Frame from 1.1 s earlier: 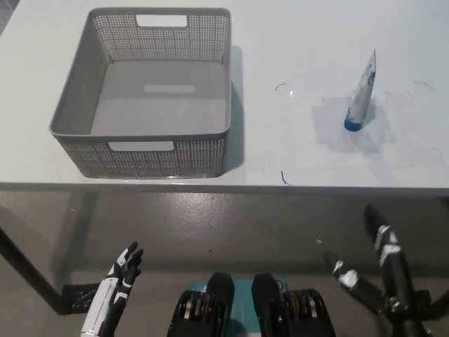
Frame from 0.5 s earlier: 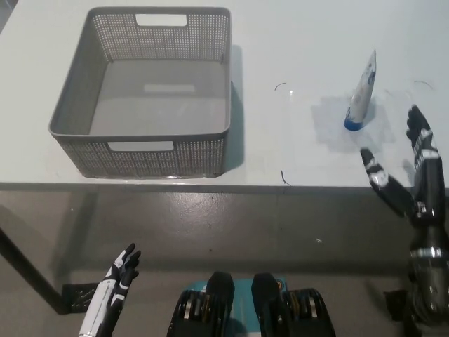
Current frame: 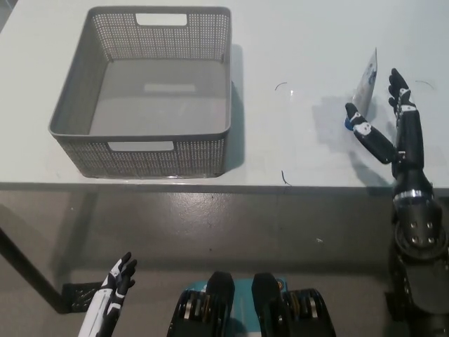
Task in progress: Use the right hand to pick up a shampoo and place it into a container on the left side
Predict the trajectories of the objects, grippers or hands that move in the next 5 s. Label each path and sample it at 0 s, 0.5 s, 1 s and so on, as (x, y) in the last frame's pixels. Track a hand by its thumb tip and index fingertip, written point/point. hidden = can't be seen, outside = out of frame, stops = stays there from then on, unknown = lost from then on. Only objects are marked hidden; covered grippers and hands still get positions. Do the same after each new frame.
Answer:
white shampoo tube with blue cap: (361, 95) (361, 95) (361, 95) (361, 95) (361, 95) (362, 95) (363, 95) (374, 101) (357, 58) (273, 10) (199, 30)
right robot hand: (348, 105)/(394, 69) (355, 96)/(400, 66) (366, 103)/(408, 78) (359, 97)/(398, 75) (348, 97)/(386, 77) (348, 92)/(379, 78) (354, 83)/(376, 75) (362, 82)/(356, 74) (342, 37)/(342, 28) (251, 2)/(257, 0) (177, 9)/(177, 0)

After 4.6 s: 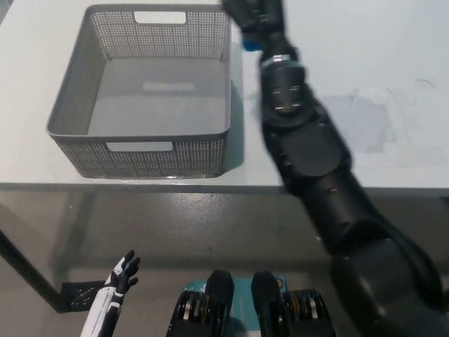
white shampoo tube with blue cap: (249, 4) (186, 37) (202, 70) (214, 105) (215, 112) stops
left robot hand: (126, 272)/(133, 251) (132, 270)/(138, 250) (136, 267)/(142, 246) (140, 268)/(145, 244) (142, 265)/(146, 241) (141, 267)/(147, 244) (140, 275)/(145, 252) (142, 274)/(145, 251) (143, 277)/(146, 255) (146, 279)/(147, 257) (149, 279)/(146, 256)
right robot hand: (226, 0)/(233, 0) (165, 12)/(163, 0) (185, 40)/(175, 29) (179, 44)/(197, 17) (186, 9)/(216, 3) (248, 0)/(308, 0) (325, 166)/(381, 113) (325, 264)/(369, 209) (318, 283)/(356, 233) (315, 287)/(351, 238) (313, 289)/(348, 240)

